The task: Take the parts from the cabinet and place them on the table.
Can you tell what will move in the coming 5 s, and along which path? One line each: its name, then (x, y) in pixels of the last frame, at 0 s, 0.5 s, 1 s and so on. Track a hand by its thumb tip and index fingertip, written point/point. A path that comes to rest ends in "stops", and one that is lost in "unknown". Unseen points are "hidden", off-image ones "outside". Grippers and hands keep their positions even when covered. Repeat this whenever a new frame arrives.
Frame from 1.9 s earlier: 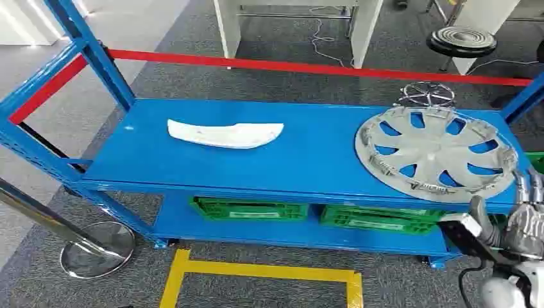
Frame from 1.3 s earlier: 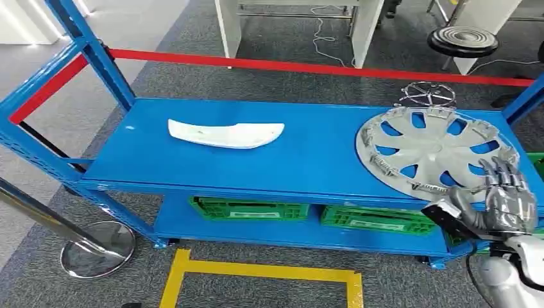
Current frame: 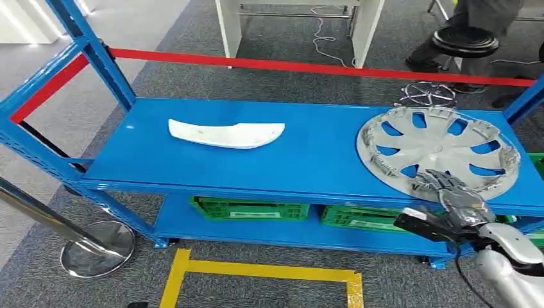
gray plastic hubcap: (437, 154) (437, 154) (437, 154) (437, 154) (442, 156) (458, 163) (474, 169) (476, 169) (455, 156) (428, 111) (422, 71)
right robot hand: (422, 207)/(416, 174) (430, 202)/(427, 172) (441, 201)/(438, 172) (448, 204)/(445, 176) (450, 207)/(449, 182) (449, 211)/(449, 190) (447, 214)/(450, 197) (447, 214)/(448, 198) (425, 211)/(426, 191) (403, 180)/(397, 159) (388, 159)/(380, 140)

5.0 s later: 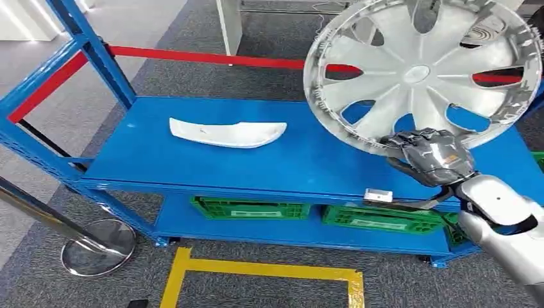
gray plastic hubcap: (422, 71) (419, 60) (436, 61) (454, 63) (466, 65) (463, 68) (475, 66) (477, 71) (475, 75) (468, 78) (462, 81)
right robot hand: (388, 159)/(380, 140) (375, 156)/(368, 140) (377, 160)/(377, 142) (380, 164)/(385, 144) (381, 168)/(391, 147) (380, 170)/(389, 150) (386, 168)/(398, 146) (391, 168)/(404, 147) (392, 169)/(406, 148) (388, 172)/(402, 151) (383, 175)/(394, 154)

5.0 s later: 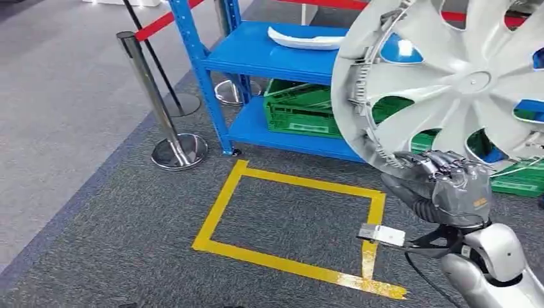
gray plastic hubcap: (462, 81) (449, 83) (436, 86) (422, 91) (418, 94) (430, 98) (448, 100) (450, 99) (456, 96) stops
right robot hand: (383, 175)/(394, 154) (376, 181)/(385, 159) (368, 188)/(376, 166) (360, 197)/(366, 177) (359, 203)/(363, 182) (368, 205)/(372, 185) (379, 206)/(385, 187) (381, 206)/(388, 187) (383, 202)/(391, 182) stops

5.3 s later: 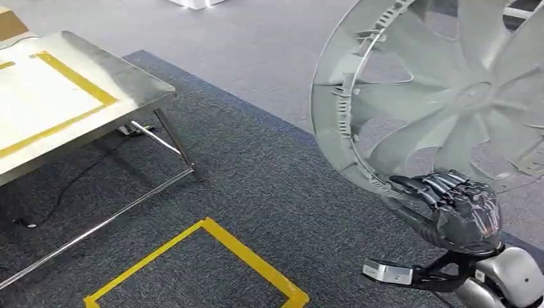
gray plastic hubcap: (455, 93) (450, 93) (451, 88) (450, 93) (446, 92) (448, 94) (450, 88) (450, 77) (445, 85) (434, 96) (433, 97)
right robot hand: (382, 198)/(390, 179) (382, 198)/(389, 179) (380, 194)/(388, 174) (382, 197)/(389, 178) (379, 197)/(386, 177) (380, 197)/(388, 177) (382, 190)/(390, 170) (384, 180)/(392, 161) (380, 185)/(387, 165) (377, 194)/(382, 176) (375, 195)/(381, 177)

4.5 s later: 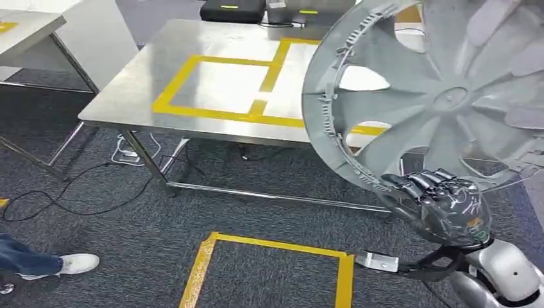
gray plastic hubcap: (434, 96) (433, 97) (430, 98) (427, 99) (424, 101) (415, 100) (392, 102) (372, 128) (363, 152) (358, 154) (357, 155)
right robot hand: (377, 194)/(382, 176) (375, 195)/(381, 177) (375, 197)/(380, 178) (374, 198)/(378, 179) (374, 199)/(376, 180) (369, 192)/(370, 172) (358, 181)/(354, 161) (348, 189)/(343, 168) (350, 199)/(348, 173) (364, 193)/(370, 157) (406, 197)/(414, 154)

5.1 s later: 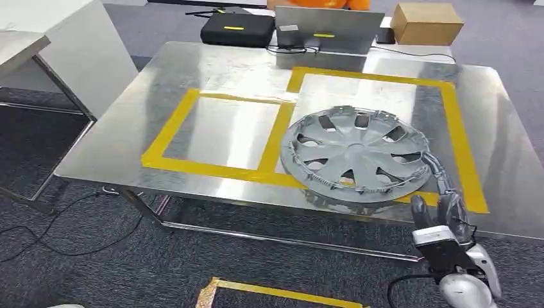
gray plastic hubcap: (357, 155) (336, 155) (321, 155) (318, 155) (318, 155) (319, 155) (311, 154) (305, 153) (302, 147) (302, 136) (314, 124)
right robot hand: (416, 198)/(424, 154) (436, 202)/(441, 159) (447, 205)/(453, 163) (441, 204)/(452, 165) (406, 206)/(431, 166) (384, 210)/(416, 168) (397, 211)/(424, 168) (420, 210)/(431, 168) (425, 211)/(434, 169) stops

